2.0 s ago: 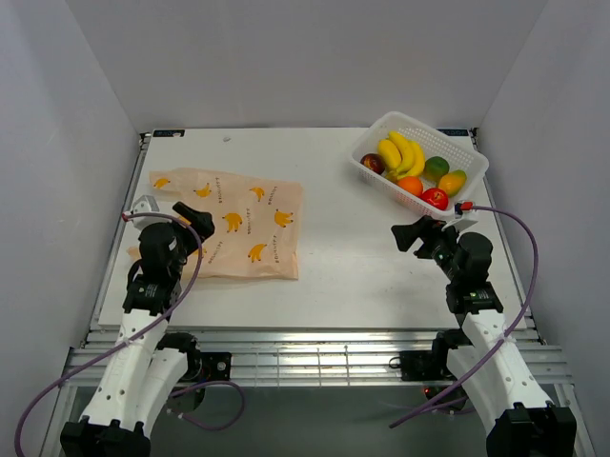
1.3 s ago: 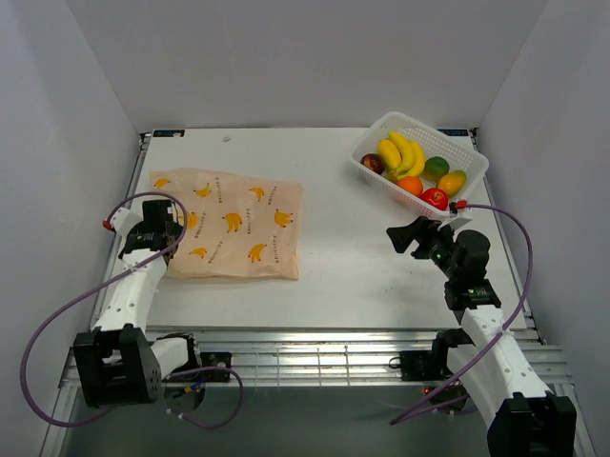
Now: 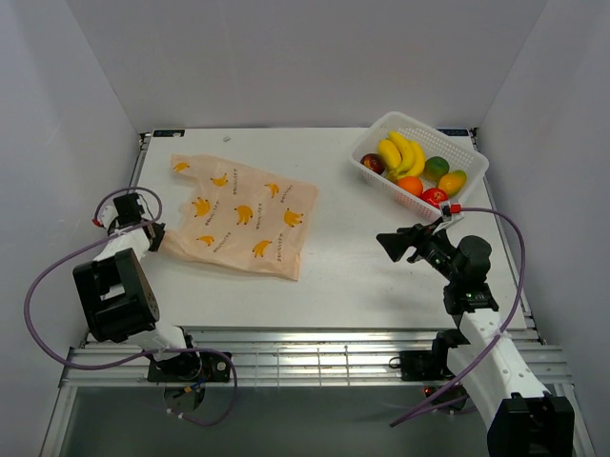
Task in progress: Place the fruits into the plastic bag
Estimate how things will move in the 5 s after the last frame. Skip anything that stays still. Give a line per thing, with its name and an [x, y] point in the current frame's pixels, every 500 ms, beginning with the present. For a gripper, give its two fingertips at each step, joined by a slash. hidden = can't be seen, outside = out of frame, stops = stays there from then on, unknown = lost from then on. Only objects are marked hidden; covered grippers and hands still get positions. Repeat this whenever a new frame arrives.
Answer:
peach plastic bag with banana print: [242, 219] [256, 217] [282, 219] [306, 227] [313, 217] [336, 208] [336, 242] [335, 245] [335, 251] [327, 248] [316, 133]
robot's left gripper: [159, 238]/[159, 238] [188, 210]/[188, 210] [252, 203]/[252, 203] [285, 219]/[285, 219] [251, 205]/[277, 200] [213, 210]/[241, 198] [243, 194]/[274, 188] [237, 199]/[267, 190] [234, 201]/[263, 192] [251, 188]/[251, 188] [249, 64]/[249, 64]
robot's right gripper: [378, 234]/[398, 229] [352, 249]/[369, 238] [300, 244]/[313, 221] [278, 250]/[296, 225] [308, 221]/[308, 221] [325, 226]/[325, 225] [325, 247]/[326, 246] [324, 256]/[324, 256] [330, 260]/[330, 260] [328, 257]/[328, 256] [361, 114]/[363, 113]

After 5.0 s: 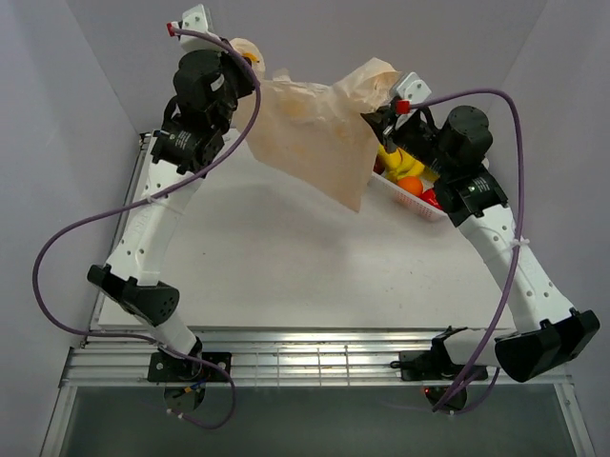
peach plastic bag with banana print: [315, 125] [316, 195] [302, 253] [307, 257] [308, 259] [308, 253] [307, 248] [306, 245] [305, 242] [305, 244] [309, 247]
robot's left gripper: [248, 61]/[248, 61] [262, 232]/[262, 232] [268, 231]/[268, 231] [275, 234]/[275, 234] [273, 234]/[273, 234] [269, 236]/[269, 236] [259, 253]/[259, 253] [256, 268]/[267, 265] [248, 258]/[277, 255] [251, 257]/[281, 257] [269, 276]/[292, 277]
robot's right gripper: [360, 112]/[362, 111] [347, 252]/[364, 231] [351, 250]/[369, 225] [300, 277]/[320, 252] [294, 268]/[319, 245] [305, 251]/[305, 250] [328, 192]/[328, 192] [323, 195]/[323, 195] [317, 202]/[318, 202] stops

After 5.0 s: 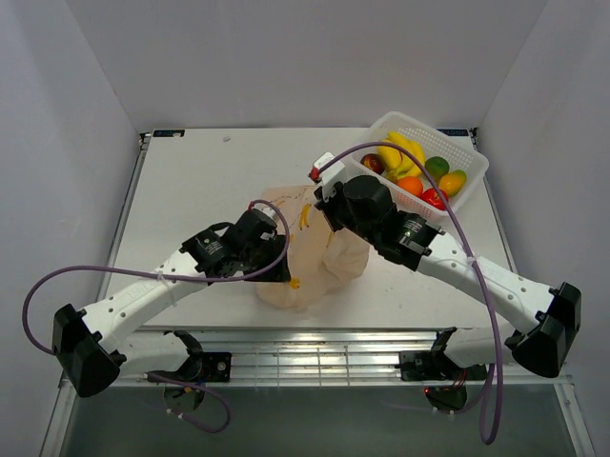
peach plastic bag with banana print: [310, 248] [306, 246] [294, 244] [280, 230] [281, 226] [283, 226] [284, 226] [285, 227] [287, 229] [289, 233] [291, 236]
orange: [409, 187] [409, 187] [409, 187] [409, 187] [409, 187] [409, 186] [409, 186] [408, 187] [399, 196] [351, 220] [331, 234]
robot's left gripper: [270, 276]/[289, 277] [273, 262]/[273, 262] [251, 244]/[251, 244] [280, 242]/[280, 242] [292, 242]/[292, 242] [295, 243]/[295, 243] [297, 244]/[297, 244] [299, 241]/[299, 241] [304, 242]/[304, 242] [308, 250]/[308, 250] [307, 252]/[307, 252]
robot's right gripper: [319, 202]/[319, 202] [322, 202]/[322, 202] [277, 202]/[278, 201] [291, 203]/[308, 180] [374, 164]/[402, 161] [399, 179]/[427, 181] [398, 186]/[427, 188] [404, 172]/[427, 175] [390, 188]/[412, 190] [319, 220]/[336, 217] [324, 227]/[344, 224]

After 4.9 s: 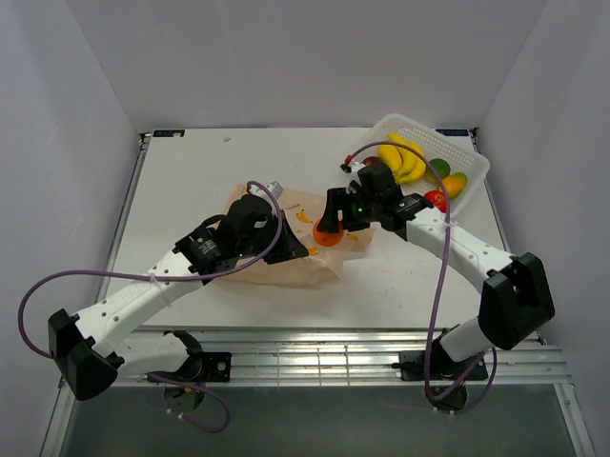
orange: [328, 232] [348, 243] [323, 230] [310, 225] [307, 227] [310, 227] [317, 228] stops
red tomato: [435, 202] [435, 202] [435, 202] [435, 202] [435, 202] [435, 202] [434, 202] [432, 201] [433, 193] [413, 193] [349, 228]
robot's right gripper: [319, 227]/[338, 224] [342, 240]/[363, 238] [309, 220]/[327, 218] [292, 227]/[310, 222] [305, 219]/[325, 212] [404, 176]/[432, 181] [427, 195]/[457, 199] [417, 200]/[446, 204] [422, 198]/[445, 202] [419, 176]/[443, 182] [335, 229]/[354, 227]

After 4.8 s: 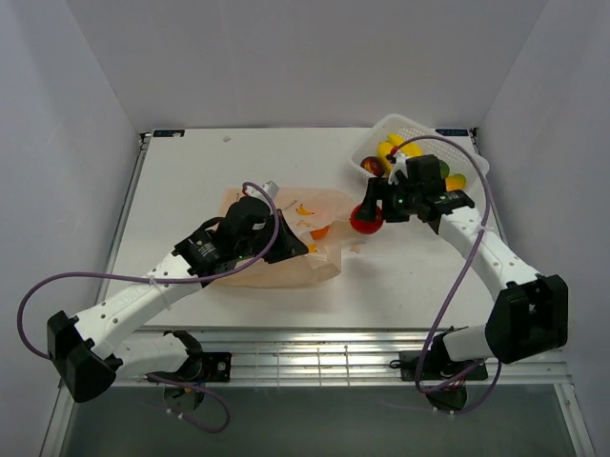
red tomato: [366, 219] [324, 241] hidden [291, 223] [291, 223] [291, 223] hidden hidden hidden hidden hidden
yellow banana bunch: [408, 158] [408, 158] [408, 158] [408, 158] [408, 158] [408, 158] [408, 159] [414, 145] [415, 138] [362, 225] [350, 255]
robot's right gripper: [358, 215]/[379, 215] [303, 243]/[322, 241] [281, 239]/[303, 240] [330, 213]/[355, 213] [405, 157]/[432, 167] [407, 162]/[431, 173] [397, 172]/[420, 184] [401, 168]/[419, 177] [413, 150]/[434, 157] [368, 251]/[389, 248] [356, 277]/[375, 272]

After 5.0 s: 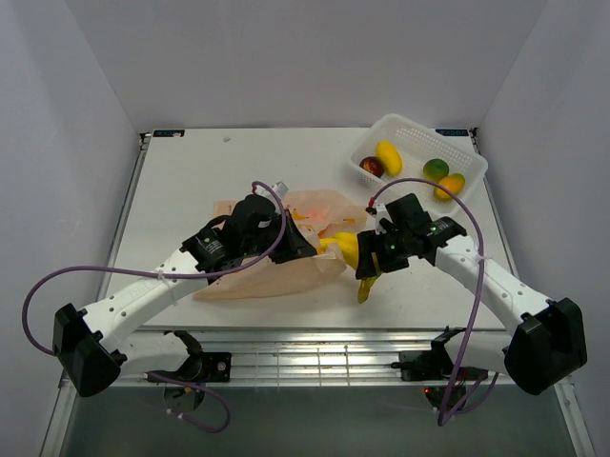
orange: [313, 223] hidden [309, 232] hidden hidden [302, 235] hidden [302, 228] stops
yellow banana bunch: [351, 257] [333, 232] [320, 219] [312, 228] [305, 231] [301, 225] [295, 230] [290, 234] [290, 238] [292, 240] [294, 248]
robot's left gripper: [316, 252]/[316, 252] [320, 255]/[320, 255] [317, 258]/[317, 258] [317, 253]/[317, 253] [315, 256]/[315, 256] [308, 263]/[308, 263] [307, 264]/[307, 264] [307, 262]/[307, 262] [305, 259]/[305, 259] stops
robot's right gripper: [357, 276]/[377, 271] [327, 249]/[343, 242] [320, 235]/[334, 224] [304, 260]/[319, 251] [294, 255]/[310, 250] [304, 237]/[320, 227] [296, 241]/[311, 234] [283, 248]/[305, 242] [295, 236]/[317, 228] [384, 189]/[411, 193] [435, 169]/[465, 170]

